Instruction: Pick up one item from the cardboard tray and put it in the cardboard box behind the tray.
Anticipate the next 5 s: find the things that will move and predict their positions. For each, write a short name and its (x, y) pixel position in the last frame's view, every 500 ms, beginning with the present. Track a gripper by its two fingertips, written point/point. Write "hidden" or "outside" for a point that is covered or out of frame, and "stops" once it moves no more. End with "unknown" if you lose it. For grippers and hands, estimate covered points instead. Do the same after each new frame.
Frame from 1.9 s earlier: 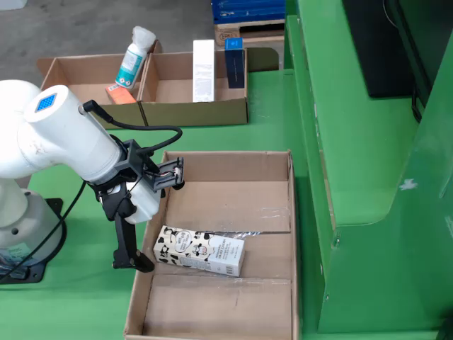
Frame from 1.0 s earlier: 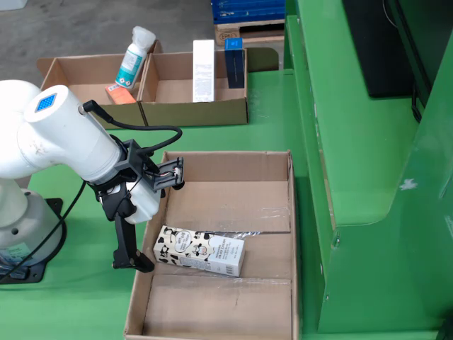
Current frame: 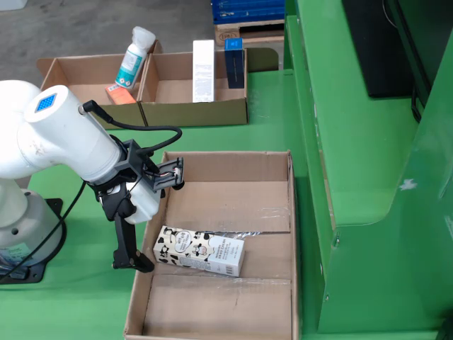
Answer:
robot's right gripper: (163, 195)/(155, 260) (163, 195)/(155, 260) (163, 195)/(155, 260) (163, 195)/(155, 260) (163, 195)/(155, 260) (163, 195)/(155, 260) (172, 197)/(166, 261) (181, 196)/(176, 260) (187, 197)/(184, 260) (192, 202)/(189, 263) (197, 207)/(193, 268)

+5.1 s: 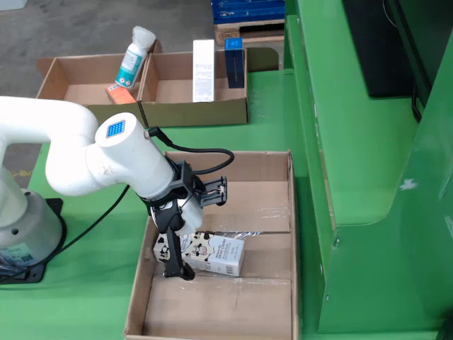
robot's right gripper: (198, 207)/(195, 267) (200, 214)/(199, 274) (201, 223)/(200, 282) (204, 229)/(204, 287) (204, 230)/(203, 287) (205, 237)/(205, 285) (207, 246)/(207, 276) (209, 248)/(209, 271) (209, 248)/(209, 271) (209, 248)/(209, 270) (204, 241)/(204, 264)

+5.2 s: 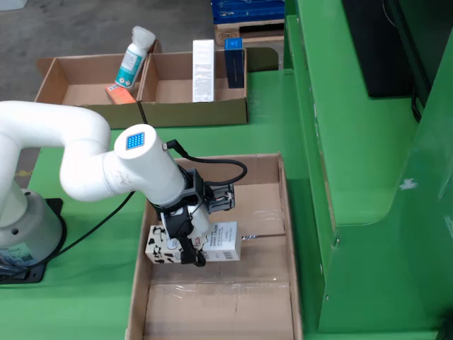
cow-patterned hand cream box: (193, 243) (195, 221) (194, 203) (195, 190) (200, 183) (226, 131) (235, 44) (181, 11) (136, 11) (90, 9) (69, 8)
robot's right gripper: (204, 231)/(204, 255) (206, 206)/(206, 231) (205, 188)/(206, 214) (202, 171)/(204, 197) (204, 173)/(208, 196) (247, 117)/(258, 128) (232, 17)/(245, 24) (174, 6)/(191, 10) (123, 9)/(143, 10) (75, 10)/(96, 8) (50, 8)/(70, 5)

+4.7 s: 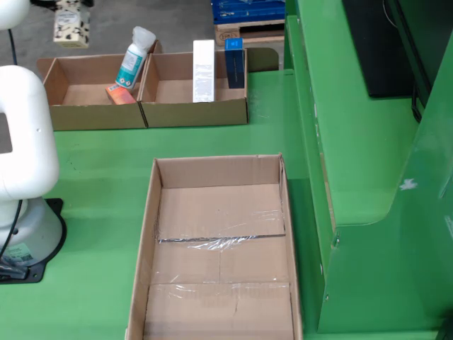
cow-patterned hand cream box: (73, 8) (66, 8) (99, 10) (113, 19) (122, 30) (112, 58) (101, 82) (99, 83) (99, 83) (103, 84) (107, 86)
white bottle with teal label: (134, 58) (134, 58) (134, 58) (134, 58) (134, 58) (134, 63) (134, 67) stops
small orange box: (122, 97) (122, 97) (122, 97) (122, 97) (122, 97) (119, 100) (115, 102) stops
robot's right gripper: (57, 9)/(78, 7) (51, 11)/(71, 5) (94, 12)/outside (114, 17)/(129, 6) (115, 29)/(133, 25) (107, 67)/(126, 67) (91, 74)/(110, 76) (90, 76)/(109, 79) (90, 76)/(109, 79) (82, 73)/(115, 78) (74, 68)/(121, 76)

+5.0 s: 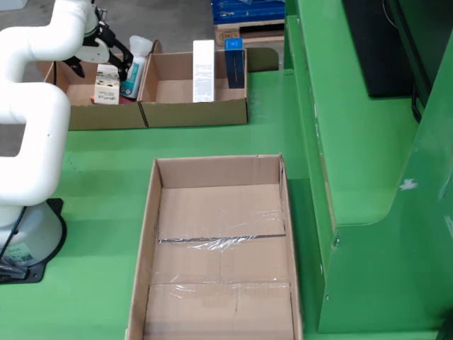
robot's right gripper: (74, 68)/(121, 76) (73, 68)/(121, 75) (73, 68)/(121, 75) (73, 68)/(121, 75) (78, 58)/(126, 62) (84, 30)/(131, 26) (84, 6)/outside (85, 6)/(136, 9) (88, 20)/(144, 29) (71, 26)/(133, 45) (65, 49)/(125, 78)

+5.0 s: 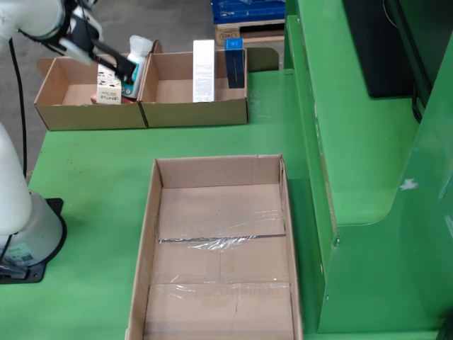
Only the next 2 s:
robot's right gripper: (65, 49)/(125, 78) (55, 70)/(98, 124) (66, 121)/(97, 179) (103, 170)/(133, 227) (106, 199)/(136, 258)

